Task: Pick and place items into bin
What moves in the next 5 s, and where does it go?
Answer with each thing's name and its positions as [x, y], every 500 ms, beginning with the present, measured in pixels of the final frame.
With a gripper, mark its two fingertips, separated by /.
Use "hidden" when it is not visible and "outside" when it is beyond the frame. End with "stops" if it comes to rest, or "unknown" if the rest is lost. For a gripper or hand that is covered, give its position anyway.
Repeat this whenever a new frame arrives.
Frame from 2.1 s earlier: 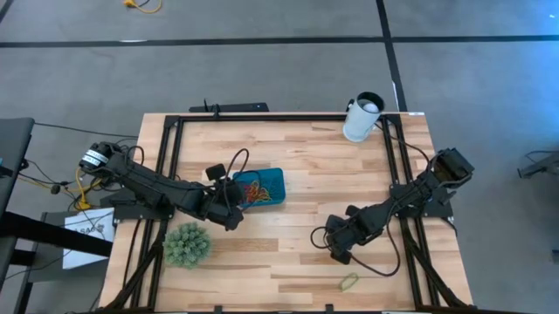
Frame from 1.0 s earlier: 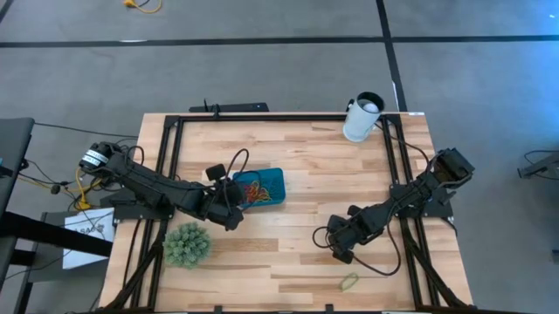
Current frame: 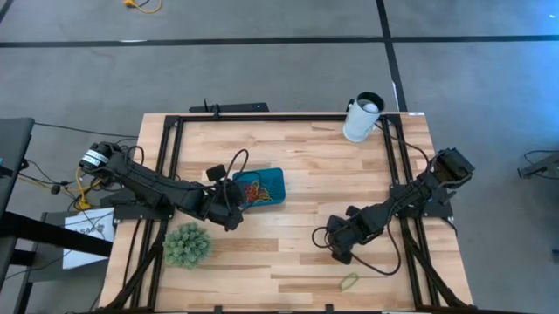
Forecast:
robot's left gripper: [239, 185]/[241, 191] [239, 185]/[241, 191] [238, 172]/[241, 178] [231, 166]/[235, 170] [222, 163]/[226, 168] [222, 163]/[226, 167] [222, 164]/[226, 168] [224, 168]/[228, 172] stops
robot's right gripper: [340, 241]/[341, 237] [337, 238]/[338, 236] [302, 227]/[302, 226] [267, 189]/[267, 189] [267, 188]/[267, 186] [275, 211]/[273, 207] [334, 252]/[335, 247] [352, 280]/[352, 274] [354, 280]/[355, 275] [358, 272]/[358, 267] [357, 276]/[357, 271]

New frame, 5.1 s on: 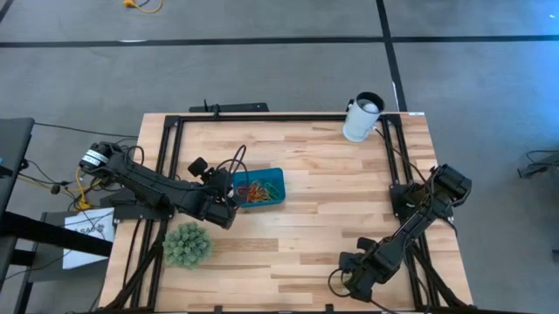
light green rubber band: [348, 282] [348, 281] [332, 270] [279, 187] [276, 188] [273, 189] stops
robot's left gripper: [226, 168]/[230, 173] [226, 168]/[230, 173] [226, 168]/[230, 172] [226, 167]/[230, 171] [225, 166]/[229, 170] [225, 167]/[229, 171] [225, 169]/[229, 173] [225, 171]/[229, 175] [202, 158]/[206, 162] [176, 144]/[181, 147] [212, 192]/[211, 198]
robot's right gripper: [357, 276]/[357, 271] [355, 273]/[356, 268] [327, 250]/[327, 250] [286, 172]/[286, 172] [271, 177]/[271, 176] [269, 179]/[269, 179] [272, 184]/[273, 180] [271, 184]/[271, 180] [291, 163]/[291, 159] [359, 148]/[361, 144] [356, 190]/[356, 186]

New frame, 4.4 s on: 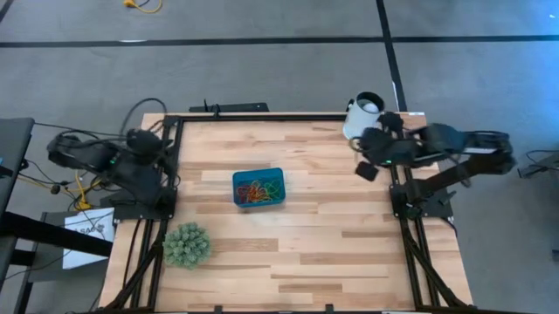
robot's left gripper: [176, 142]/[181, 146] [213, 196]/[212, 203] [201, 189]/[199, 196] [210, 196]/[208, 203] [214, 197]/[213, 204] stops
robot's right gripper: [356, 144]/[358, 140] [352, 191]/[351, 187] [359, 188]/[358, 184] [354, 191]/[353, 187] stops

